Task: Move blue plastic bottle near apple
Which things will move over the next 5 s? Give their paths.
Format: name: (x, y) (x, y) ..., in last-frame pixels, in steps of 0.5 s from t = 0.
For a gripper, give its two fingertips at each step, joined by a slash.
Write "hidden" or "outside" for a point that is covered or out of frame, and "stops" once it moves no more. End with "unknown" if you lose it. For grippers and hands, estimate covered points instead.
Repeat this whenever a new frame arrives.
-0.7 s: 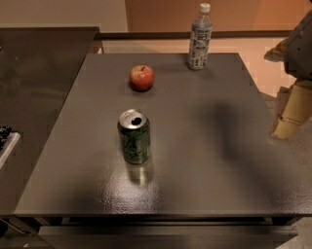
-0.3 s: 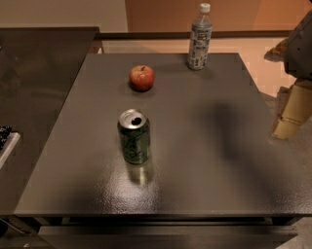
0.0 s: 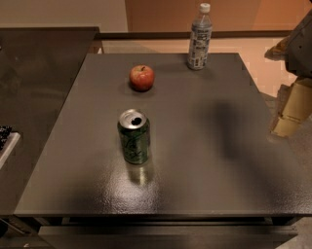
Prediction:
robot gripper with tan fingers: (275, 139)/(267, 55) (263, 126)/(260, 51) (250, 111)/(256, 44) (237, 95)/(251, 36) (225, 84)/(247, 33) (214, 76)/(242, 31) (206, 67)/(235, 29) (199, 63)/(228, 28) (192, 58)/(220, 27) (187, 56)/(214, 27) (187, 50)/(204, 30)

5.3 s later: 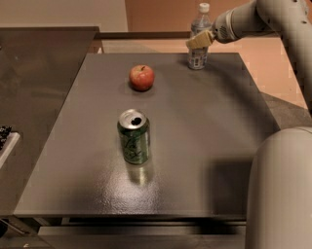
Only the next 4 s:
clear plastic bottle with blue label: (200, 38) (200, 37) (200, 36) (195, 40) (189, 45) (184, 49) (178, 53) (174, 56) (172, 56)
robot gripper with tan fingers: (188, 45)/(195, 35) (189, 44)/(196, 34) (190, 43)/(196, 33) (184, 46)/(191, 36) (179, 50)/(185, 38) (173, 54)/(180, 42) (167, 60)/(174, 48) (163, 63)/(170, 50) (161, 63)/(168, 51)

